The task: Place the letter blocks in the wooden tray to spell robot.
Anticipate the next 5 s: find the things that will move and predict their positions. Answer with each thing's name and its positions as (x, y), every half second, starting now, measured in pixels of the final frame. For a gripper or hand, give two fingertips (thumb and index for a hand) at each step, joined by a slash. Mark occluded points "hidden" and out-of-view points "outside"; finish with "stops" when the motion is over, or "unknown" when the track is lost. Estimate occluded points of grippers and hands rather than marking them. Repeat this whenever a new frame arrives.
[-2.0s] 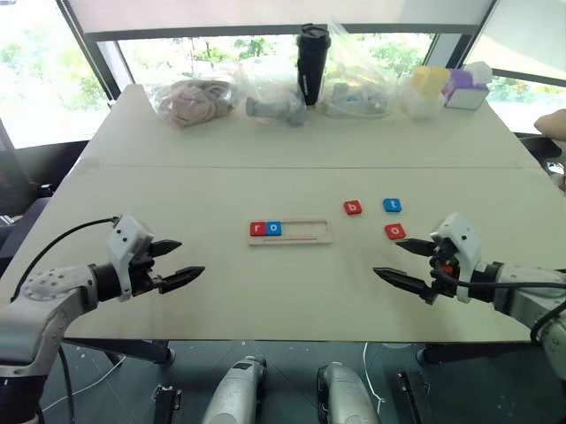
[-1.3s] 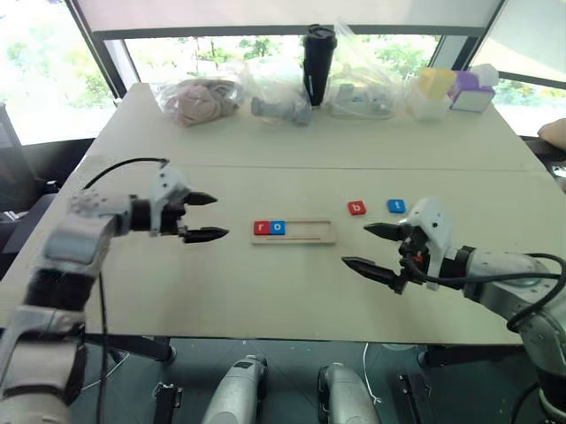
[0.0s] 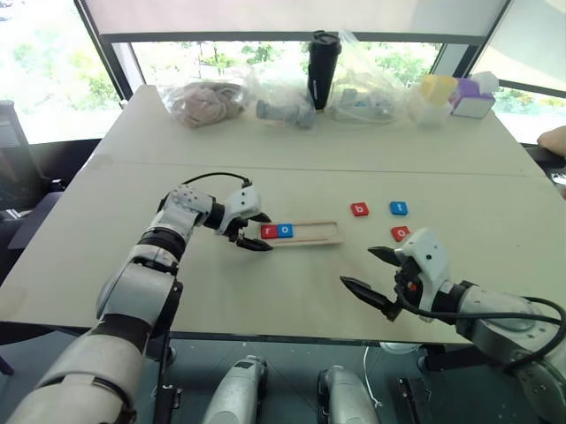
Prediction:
wooden tray: (300, 234) (296, 252) (291, 263) (283, 263) stops
red letter r block: (269, 231) (263, 248) (257, 260) (249, 258) stops
blue letter o block: (285, 231) (280, 248) (275, 259) (266, 258) stops
red letter b block: (360, 209) (358, 208) (358, 208) (349, 207) (345, 206) (346, 205) (358, 220) (371, 249) (366, 259) (361, 263) (362, 266)
red letter o block: (401, 233) (399, 233) (400, 233) hidden hidden hidden hidden (384, 226) (384, 226) (387, 228) (389, 229)
blue letter t block: (399, 208) (397, 208) (397, 208) hidden hidden (383, 202) hidden (380, 201) (381, 201) (383, 202) (386, 203)
left gripper: (272, 221)/(273, 248) (265, 235)/(264, 266) (257, 243)/(256, 278) (248, 230)/(250, 269) (208, 227)/(222, 265) (206, 209)/(223, 246) (225, 210)/(239, 248) (244, 215)/(255, 255) (246, 222)/(254, 262) (242, 229)/(248, 271) (239, 241)/(245, 283)
right gripper: (367, 249)/(340, 276) (373, 248)/(346, 274) (375, 246)/(348, 270) (375, 201)/(346, 218) (354, 194)/(325, 205) (352, 199)/(331, 206) (363, 213)/(344, 218) (375, 241)/(358, 244) (377, 249)/(361, 262) (383, 251)/(368, 281) (367, 254)/(352, 284)
human hand: outside outside outside (556, 164)/(564, 178) (550, 161)/(562, 170) (550, 161)/(562, 168) (550, 161)/(562, 165) (549, 161)/(562, 164) (549, 162)/(560, 164) (550, 164)/(561, 167) (555, 165)/(564, 169)

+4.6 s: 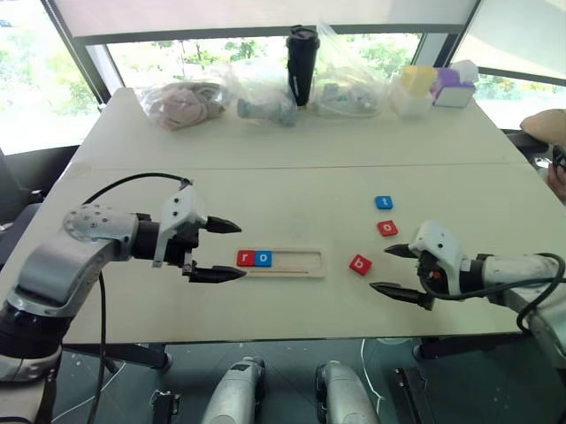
red letter b block: (360, 264) (362, 266) (353, 257) (324, 242) (290, 262) (281, 256) stops
left gripper: (241, 231)/(247, 273) (238, 242)/(245, 284) (234, 244)/(242, 285) (232, 242)/(241, 283) (231, 243)/(242, 283) (231, 242)/(244, 281) (231, 241)/(244, 280) (232, 239)/(246, 278) stops
right gripper: (384, 251)/(370, 284) (367, 255)/(351, 285) (356, 249)/(341, 273) (327, 235)/(320, 252) (292, 252)/(288, 272) (283, 245)/(281, 267) (280, 237)/(278, 273) (280, 229)/(277, 265) stops

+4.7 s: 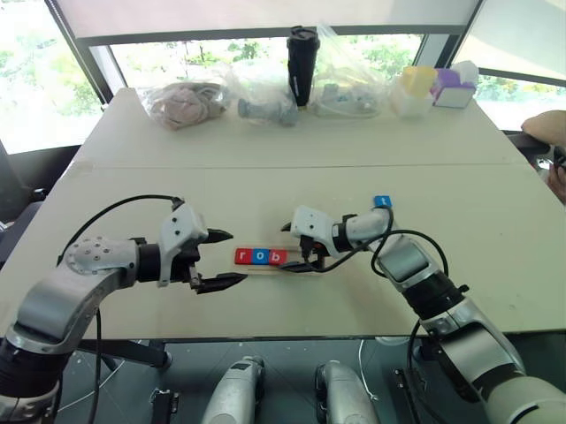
red letter o block: hidden hidden hidden hidden hidden hidden (382, 227) (384, 229) (372, 244) (360, 258) (360, 260)
left gripper: (233, 236)/(248, 276) (235, 236)/(249, 276) (236, 237)/(250, 277) (238, 238)/(251, 277) (241, 235)/(254, 274) (252, 220)/(263, 260) (257, 214)/(268, 254) (258, 219)/(268, 259) (259, 220)/(269, 260) (258, 221)/(268, 260) (244, 227)/(252, 269)
right gripper: (280, 231)/(278, 267) (281, 228)/(278, 266) (280, 228)/(277, 266) (280, 227)/(277, 265) (295, 222)/(288, 257) (361, 210)/(338, 231) (396, 212)/(371, 222) (392, 223)/(373, 229) (380, 239)/(362, 245) (371, 244)/(342, 258) (372, 232)/(359, 265)

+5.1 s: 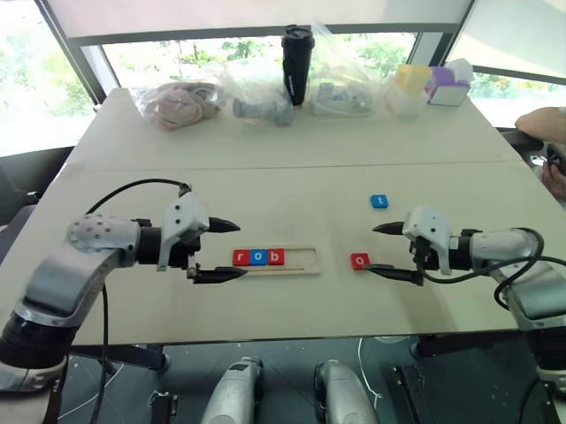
red letter o block: (360, 261) (360, 261) (327, 255) (294, 249) (290, 254) (290, 252) (291, 250) (291, 253) stops
left gripper: (241, 229)/(248, 271) (239, 235)/(248, 278) (238, 234)/(247, 277) (237, 233)/(247, 276) (235, 235)/(247, 276) (236, 233)/(248, 274) (237, 232)/(249, 274) (238, 232)/(251, 273) (239, 231)/(251, 273) (240, 231)/(253, 272) (245, 217)/(258, 257)
right gripper: (372, 230)/(364, 267) (362, 246)/(361, 283) (329, 242)/(328, 271) (296, 239)/(295, 259) (291, 244)/(291, 263) (291, 243)/(291, 262) (292, 240)/(292, 259) (292, 243)/(292, 261) (287, 238)/(287, 269) (325, 164)/(309, 187) (378, 183)/(355, 195)

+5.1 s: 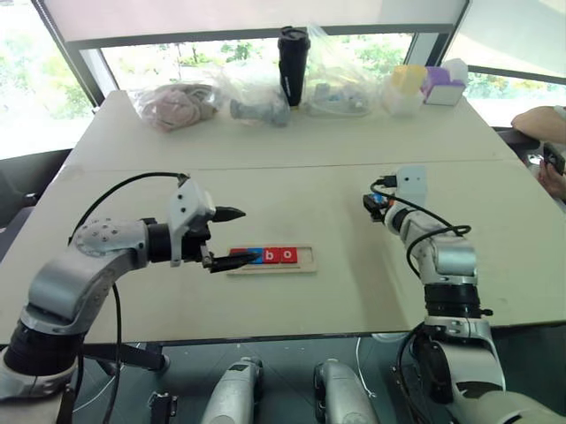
blue letter t block: (375, 200) (371, 200) (392, 199) (363, 247) (356, 256) (355, 256) (354, 255) (346, 252) (318, 245) (312, 251) (307, 253)
left gripper: (246, 214)/(259, 254) (248, 216)/(262, 256) (247, 205)/(264, 244) (263, 228)/(274, 269) (260, 225)/(269, 266) (255, 228)/(264, 271) (250, 231)/(258, 275) (246, 235)/(254, 280) (247, 236)/(255, 280) (248, 235)/(257, 279) (250, 237)/(260, 280)
right gripper: (388, 187)/(364, 197) (378, 194)/(362, 200) (399, 193)/(382, 199) (371, 241)/(354, 247) (370, 237)/(342, 254) (365, 241)/(347, 258) (360, 244)/(351, 262) (348, 243)/(346, 262) (320, 236)/(319, 255) (314, 242)/(313, 260) (308, 241)/(308, 267)

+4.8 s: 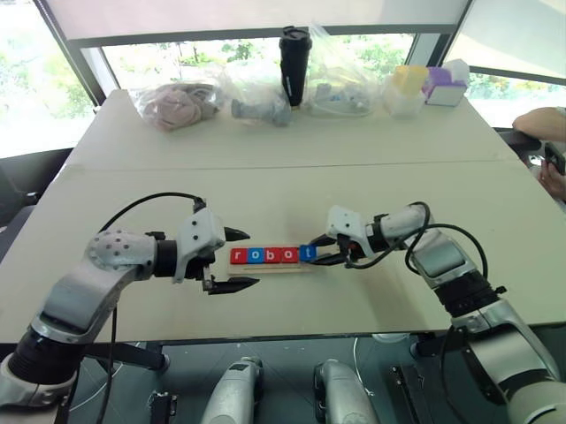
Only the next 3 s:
left gripper: (250, 237)/(260, 280) (249, 238)/(259, 281) (247, 240)/(257, 284) (242, 235)/(253, 276) (240, 231)/(251, 272) stops
right gripper: (310, 244)/(309, 262) (306, 236)/(307, 275) (324, 223)/(319, 260) (317, 221)/(314, 258) stops

